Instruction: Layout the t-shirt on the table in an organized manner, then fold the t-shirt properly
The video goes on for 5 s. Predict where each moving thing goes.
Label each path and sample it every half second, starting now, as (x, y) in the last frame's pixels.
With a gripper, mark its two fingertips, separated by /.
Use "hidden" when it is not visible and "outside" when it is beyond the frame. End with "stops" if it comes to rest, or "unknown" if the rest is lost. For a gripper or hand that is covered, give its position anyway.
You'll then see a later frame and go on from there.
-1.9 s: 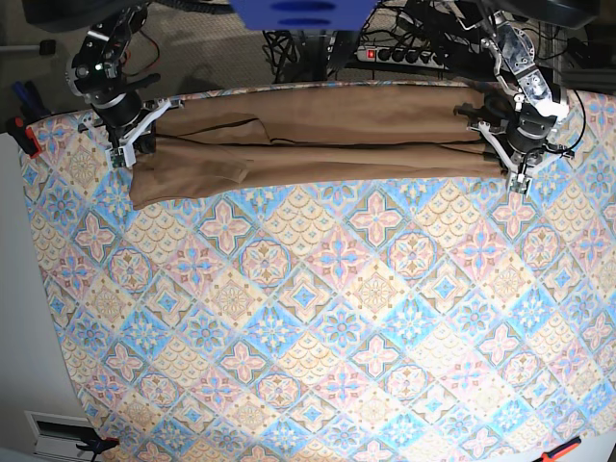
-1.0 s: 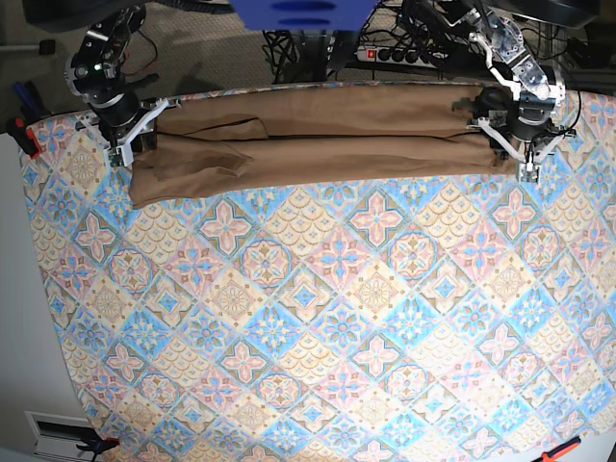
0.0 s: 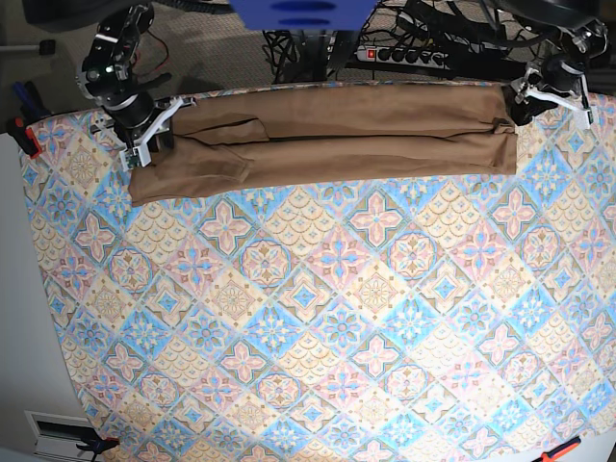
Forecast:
robot's left gripper: (551, 118)/(526, 130) (544, 126)/(518, 136) (545, 122)/(519, 130) (556, 130)/(525, 134) (534, 150)/(506, 149) (536, 165)/(508, 163) (513, 159)/(485, 155) (511, 153)/(484, 150) (481, 144)/(478, 143) (493, 157)/(490, 157) (509, 200)/(505, 199)

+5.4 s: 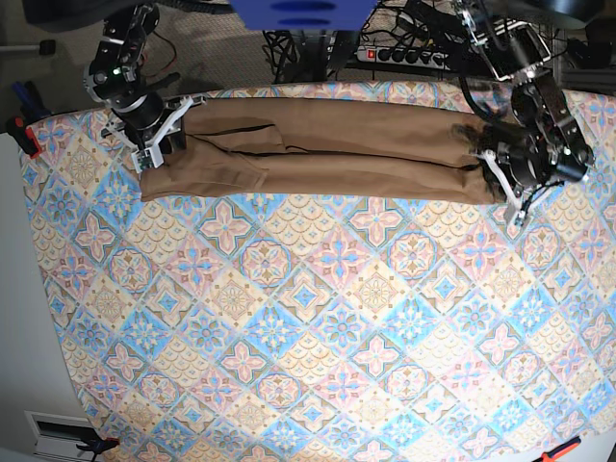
brown t-shirt: (329, 151) (328, 151) (331, 150) (341, 146) (344, 145) (345, 145) (345, 145) (345, 145) (344, 145) (340, 145) (323, 145)
robot's left gripper: (493, 188)/(489, 187) (489, 204)/(485, 202) (501, 181)/(497, 179) (535, 175)/(520, 172) (552, 166)/(536, 165) (558, 165)/(528, 165) (551, 155)/(526, 159) (535, 162)/(513, 167) (507, 170)/(484, 171) (491, 165)/(489, 165) (474, 159)/(472, 159)

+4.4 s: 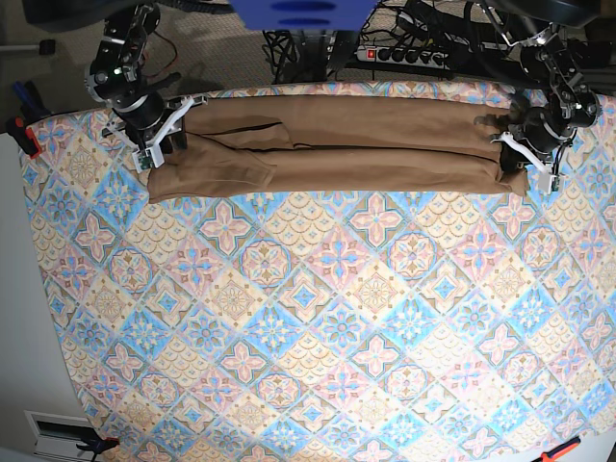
brown t-shirt: (343, 145) (325, 145) (332, 141) (332, 140) (318, 140) (301, 140) (291, 141) (287, 141) stops
robot's left gripper: (491, 166)/(489, 166) (470, 153)/(467, 152) (500, 169)/(497, 169) (508, 168)/(506, 167) (454, 175)/(452, 174) (375, 169)/(373, 167) (328, 168)/(326, 166) (301, 160)/(299, 157) (300, 172)/(283, 148) (304, 202)/(285, 185) (329, 211)/(329, 211)
robot's right gripper: (176, 135)/(165, 137) (177, 135)/(166, 137) (177, 135)/(166, 137) (180, 135)/(169, 137) (190, 135)/(180, 137) (191, 135)/(180, 137) (190, 135)/(179, 137) (190, 135)/(179, 138) (190, 135)/(179, 138) (190, 135)/(179, 137) (193, 130)/(182, 132)

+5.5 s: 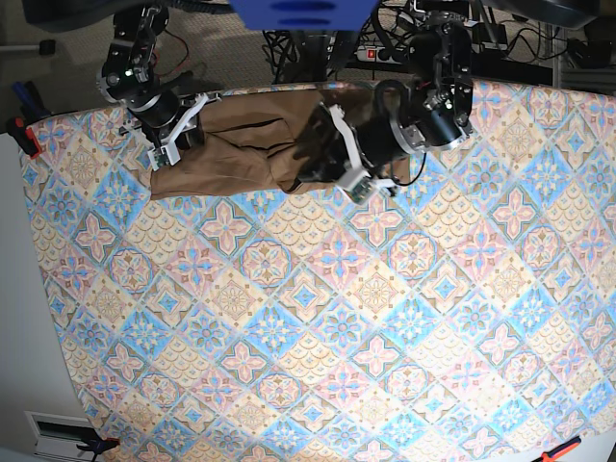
robot's left gripper: (297, 189)/(297, 189) (304, 217)/(284, 196) (416, 213)/(415, 213) (366, 188)/(366, 187) (317, 160)/(317, 159) (258, 123)/(258, 123) (313, 182)/(312, 181) (363, 180)/(362, 179) (298, 146)/(297, 146) (253, 108)/(252, 107) (280, 157)/(276, 150)

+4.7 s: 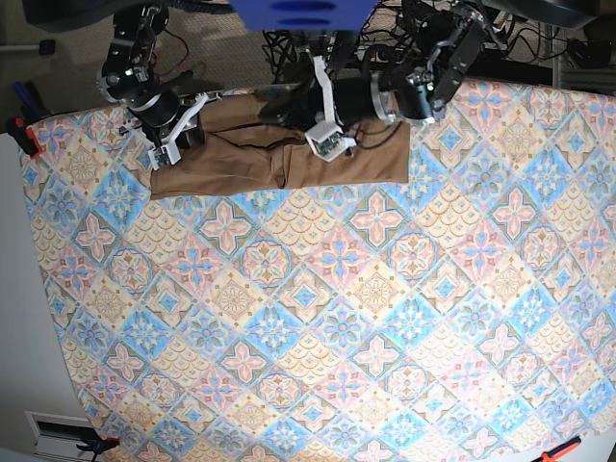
brown t-shirt: (285, 141) (285, 141) (284, 141) (280, 141) (272, 141) (270, 140) (270, 138) (270, 138) (272, 138) (275, 138) (278, 138)
robot's left gripper: (257, 127)/(256, 126) (346, 166)/(341, 161) (389, 155)/(384, 152) (370, 169)/(369, 169) (349, 182)/(349, 182) (346, 194)/(346, 194) (343, 184)/(342, 184) stops
robot's right gripper: (193, 129)/(183, 132) (192, 129)/(182, 132) (190, 135)/(179, 137) (166, 136)/(156, 137) (122, 163)/(112, 162) (138, 161)/(116, 161) (152, 144)/(134, 141) (150, 128)/(132, 124) (161, 132)/(141, 131) (181, 149)/(162, 148) (186, 147)/(168, 147)

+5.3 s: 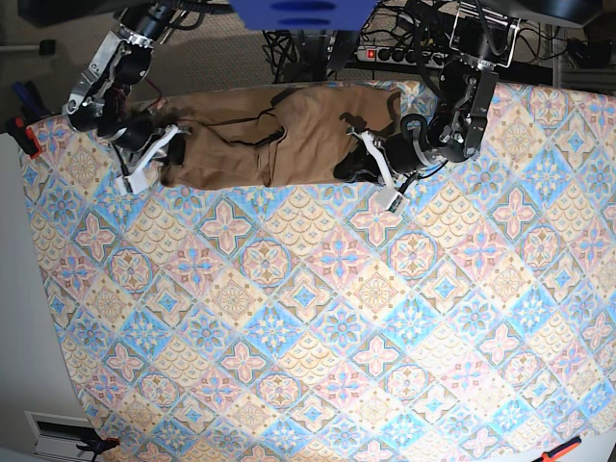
brown t-shirt: (278, 138) (273, 148) (262, 158) (225, 166) (221, 166) (229, 164) (230, 164) (232, 163) (235, 162) (234, 167) (234, 173)
robot's left gripper: (342, 184)/(341, 184) (343, 185)/(342, 185) (352, 205)/(351, 205) (332, 197)/(332, 197) (334, 170)/(334, 170) (339, 163)/(338, 162) (331, 157)/(330, 157) stops
robot's right gripper: (190, 142)/(184, 142) (182, 155)/(179, 155) (158, 187)/(156, 187) (111, 190)/(109, 190) (107, 196)/(105, 197) (144, 170)/(142, 171) (142, 180)/(139, 181) (140, 181)/(137, 181) (152, 180)/(150, 181) (153, 196)/(151, 197) (147, 231)/(145, 232)

